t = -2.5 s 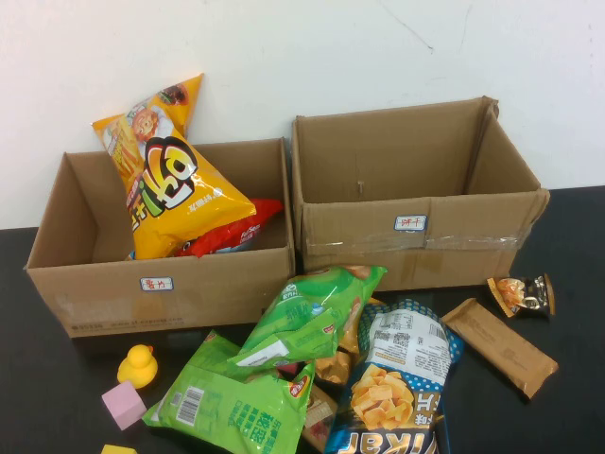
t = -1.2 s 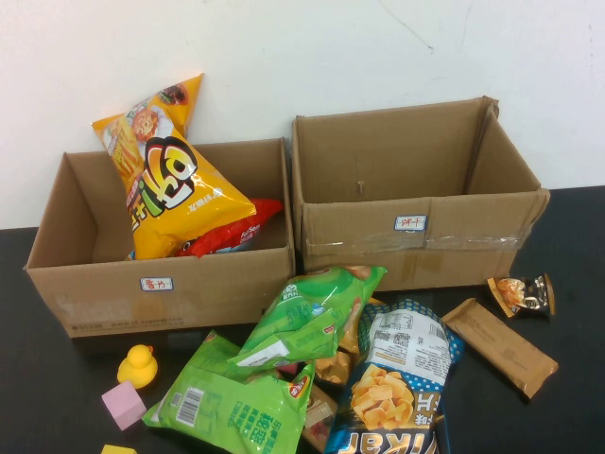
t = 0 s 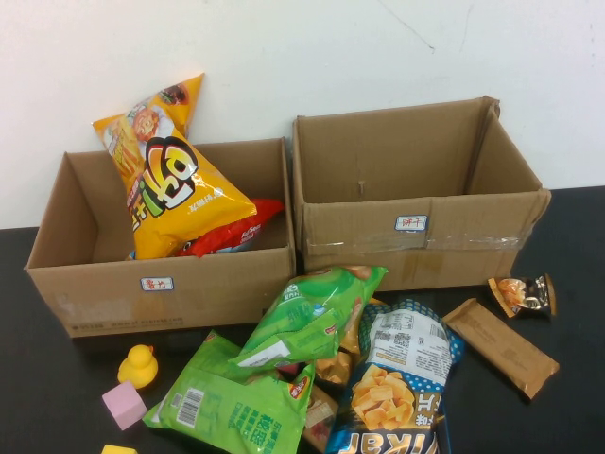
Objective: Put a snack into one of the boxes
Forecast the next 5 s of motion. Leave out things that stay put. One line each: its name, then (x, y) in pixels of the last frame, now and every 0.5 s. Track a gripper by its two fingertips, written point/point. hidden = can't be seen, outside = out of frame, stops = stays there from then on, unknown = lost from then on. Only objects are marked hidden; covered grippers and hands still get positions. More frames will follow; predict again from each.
large yellow chip bag: (170, 178) (170, 178) (170, 178) (165, 180) (140, 190) (137, 193) (116, 210) (109, 214) stops
green cucumber chip bag: (308, 316) (308, 316) (308, 316) (308, 316) (308, 316) (308, 316) (308, 316) (308, 316) (308, 316) (310, 319) (298, 299)
robot's left gripper: outside outside outside (142, 71)/(142, 71) (185, 125)/(185, 125) (118, 68)/(118, 68) (108, 196)/(108, 196) (157, 58)/(157, 58) (291, 256)/(291, 257) (285, 277)/(326, 321) (310, 290)/(313, 291)

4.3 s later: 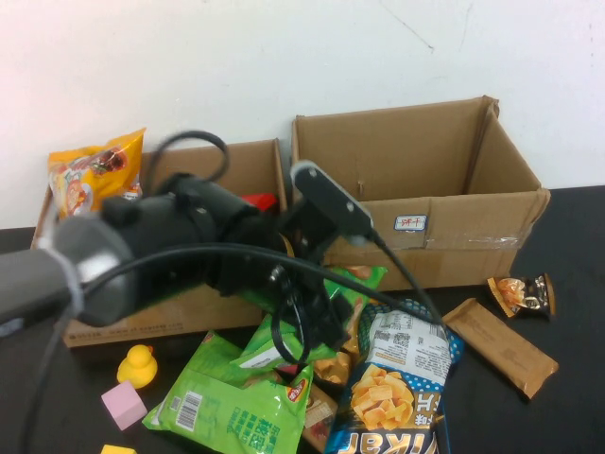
green cucumber chip bag: (308, 316) (312, 323) (278, 262) (243, 201) hidden (197, 192) stops
robot's left gripper: (284, 255)/(324, 292) (301, 297)/(320, 314) (321, 216)/(322, 216) (229, 64)/(229, 64) (204, 82)/(204, 82) (197, 89)/(238, 104) outside (114, 210)/(114, 210) (75, 294)/(75, 294) stops
robot's right gripper: outside outside outside outside outside outside outside (542, 365)/(578, 336) (532, 362)/(564, 329) (514, 358)/(542, 326) (510, 358)/(531, 335)

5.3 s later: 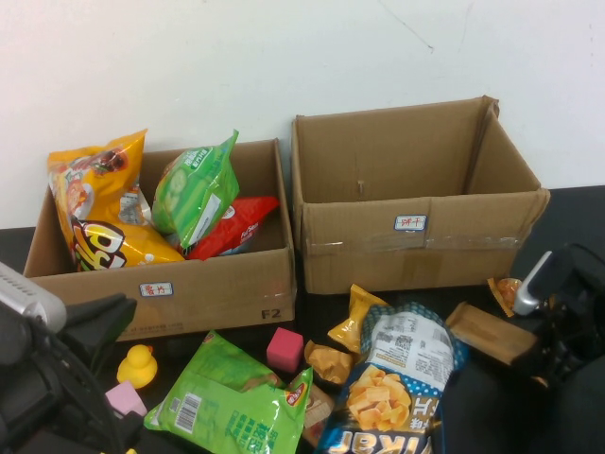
long brown snack packet: (505, 342) (500, 342) (493, 259) (482, 120) (454, 191) (448, 216) stops
blue dotted chip bag: (393, 389) (398, 404) (395, 416) stops
robot's left gripper: (70, 290)/(71, 290) (72, 288)/(72, 288) (75, 283)/(75, 283) (75, 283)/(75, 283) (75, 282)/(75, 283) outside outside outside outside stops
robot's right gripper: (520, 355)/(540, 332) (517, 348)/(536, 326) (504, 261)/(524, 238) (503, 108)/(534, 92) (482, 133)/(527, 116) (590, 25)/(592, 22) outside outside outside outside outside

